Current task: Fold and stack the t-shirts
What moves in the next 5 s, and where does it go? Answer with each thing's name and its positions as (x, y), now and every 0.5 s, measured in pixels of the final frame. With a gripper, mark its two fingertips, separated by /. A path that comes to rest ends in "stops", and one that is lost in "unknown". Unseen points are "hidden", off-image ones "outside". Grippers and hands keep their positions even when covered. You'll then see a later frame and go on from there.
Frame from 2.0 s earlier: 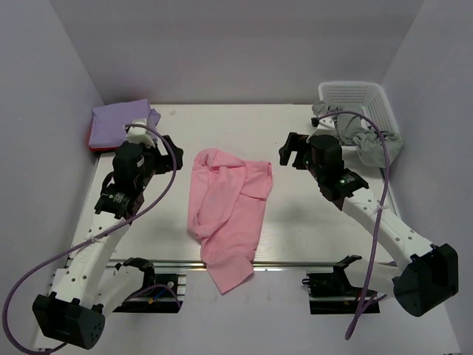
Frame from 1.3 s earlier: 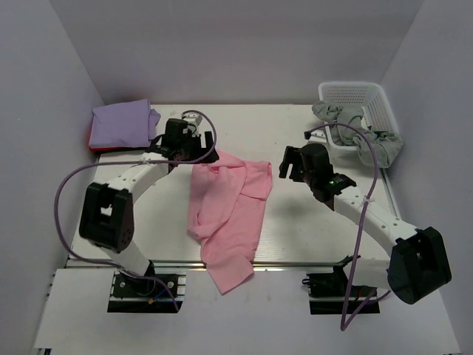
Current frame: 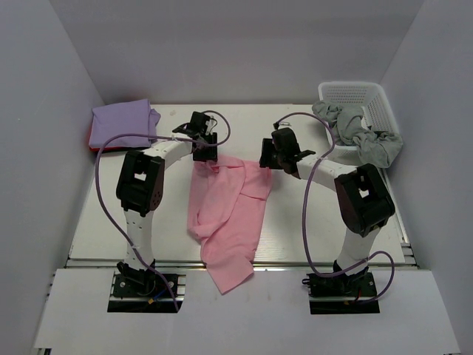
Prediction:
pink t-shirt: (228, 212) (228, 212) (228, 212) (228, 213) (230, 207) (241, 167) (255, 122) (241, 116) (250, 140) (257, 169) (260, 178)
robot's left gripper: (206, 160)/(217, 160) (216, 151)/(236, 154) (229, 156)/(248, 160) (244, 166)/(246, 166) (235, 155)/(235, 155) (188, 108)/(188, 108) (146, 82)/(146, 82) (106, 73)/(106, 73) (102, 71)/(102, 71) (176, 108)/(176, 108) (188, 130)/(188, 130)
robot's right gripper: (261, 160)/(273, 161) (266, 160)/(266, 160) (265, 160)/(265, 160) (266, 162)/(266, 162) (272, 157)/(272, 157) (301, 120)/(301, 120) (335, 72)/(335, 72) (360, 51)/(360, 51) (366, 49)/(366, 49) (304, 79)/(304, 79) (288, 112)/(288, 112)

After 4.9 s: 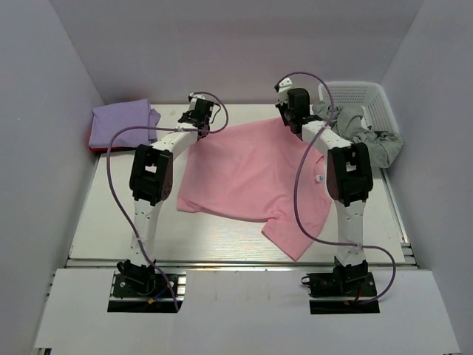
pink t-shirt: (261, 180) (256, 172) stops
robot's left gripper: (188, 133)/(188, 133) (175, 124)/(196, 121) (164, 139)/(188, 133) (173, 195)/(196, 190) (172, 197)/(194, 191) (183, 179)/(193, 177) (195, 140)/(206, 137) (179, 142)/(202, 139) (220, 198)/(240, 209) (248, 226)/(259, 244) (255, 231)/(256, 233)
robot's right gripper: (289, 112)/(289, 112) (273, 112)/(291, 104) (279, 110)/(301, 107) (282, 177)/(302, 179) (280, 200)/(300, 202) (262, 212)/(280, 210) (227, 231)/(238, 220) (246, 185)/(266, 179) (304, 174)/(324, 182) (312, 187)/(329, 195) (312, 193)/(322, 198)

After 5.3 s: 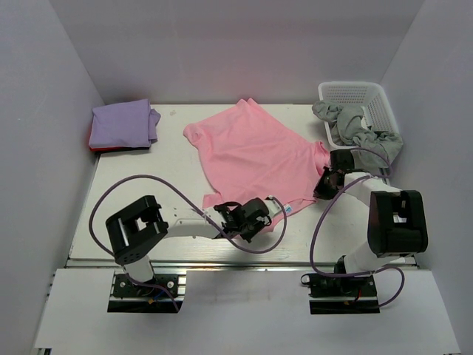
pink t-shirt: (253, 169) (261, 160) (272, 144) (274, 132) (275, 149) (277, 163) (273, 130) (245, 68) (253, 56) (255, 72) (254, 123)
robot's left gripper: (253, 229)/(253, 229) (249, 186)/(249, 186) (229, 131)/(229, 131) (185, 94)/(185, 94) (171, 111)/(171, 111) (183, 83)/(183, 83) (203, 55)/(203, 55) (187, 9)/(187, 9) outside outside (121, 54)/(121, 54)
robot's right gripper: (315, 195)/(315, 195) (319, 157)/(319, 157) (341, 89)/(341, 89) (367, 53)/(367, 53) (401, 78)/(401, 78) (382, 67)/(382, 67) (319, 44)/(319, 44) (326, 2)/(326, 2) outside outside (381, 57)/(381, 57)

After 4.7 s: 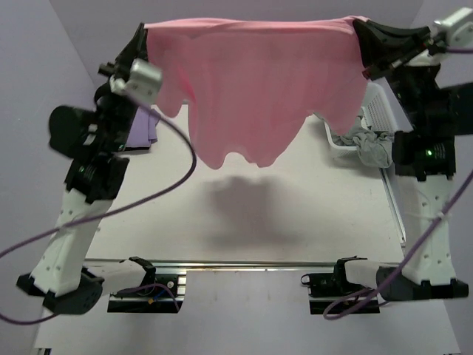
pink t-shirt: (254, 82) (256, 141) (263, 172) (260, 176) (253, 148) (246, 121) (251, 71) (249, 102) (244, 138) (246, 163) (242, 189)
robot's left gripper: (138, 22)/(138, 22) (122, 78)/(122, 78) (162, 92)/(162, 92) (202, 106)/(202, 106) (199, 94)/(199, 94) (192, 55)/(192, 55) (178, 16)/(178, 16) (174, 87)/(174, 87) (194, 151)/(194, 151) (203, 198)/(203, 198) (190, 232)/(212, 232)
robot's right gripper: (362, 15)/(362, 15) (397, 78)/(397, 78) (358, 81)/(358, 81) (304, 106)/(304, 106) (295, 99)/(295, 99) (301, 61)/(301, 61) (312, 10)/(312, 10) (298, 76)/(298, 76) (297, 135)/(297, 135) (303, 183)/(303, 183) (297, 209)/(315, 216)

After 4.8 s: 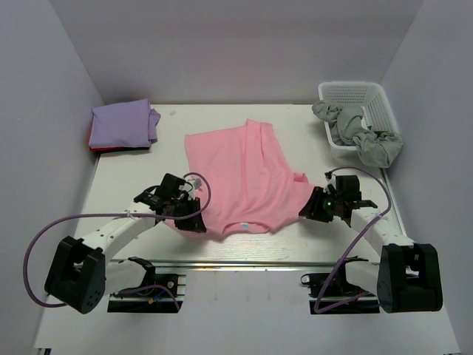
robot's left gripper: (201, 230)/(206, 230) (197, 212)/(218, 213) (211, 172)/(232, 171) (205, 169)/(227, 168) (205, 169)/(226, 170) (198, 145)/(221, 147) (177, 139)/(198, 138) (187, 141)/(191, 140) (187, 139)/(187, 139) (182, 137)/(182, 137) (175, 132)/(194, 128)
robot's right gripper: (300, 212)/(307, 215) (302, 195)/(322, 201) (318, 198)/(318, 198) (331, 188)/(331, 188) (338, 198)/(355, 205) (293, 147)/(315, 148) (269, 119)/(285, 116) (275, 130)/(279, 129) (285, 125)/(285, 125) (290, 121)/(290, 121) (276, 117)/(292, 114)

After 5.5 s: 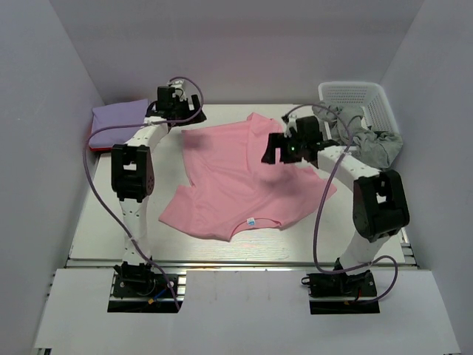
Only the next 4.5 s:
pink t-shirt: (244, 183) (247, 179) (252, 176) (253, 174) (253, 174) (253, 174) (253, 174) (253, 174) (253, 174) (257, 170)
robot's left gripper: (186, 120)/(205, 117) (179, 155)/(198, 148) (195, 216)/(215, 212) (194, 195)/(215, 194) (183, 201)/(203, 196) (183, 223)/(205, 218) (168, 174)/(189, 165) (164, 171)/(175, 165) (175, 158)/(175, 158) (172, 141)/(172, 141)
robot's right gripper: (263, 159)/(281, 158) (270, 186)/(289, 190) (260, 125)/(277, 124) (263, 137)/(281, 131) (277, 194)/(297, 193) (288, 200)/(309, 199) (239, 219)/(252, 204) (202, 236)/(208, 216) (199, 224)/(199, 224) (213, 206)/(213, 206)

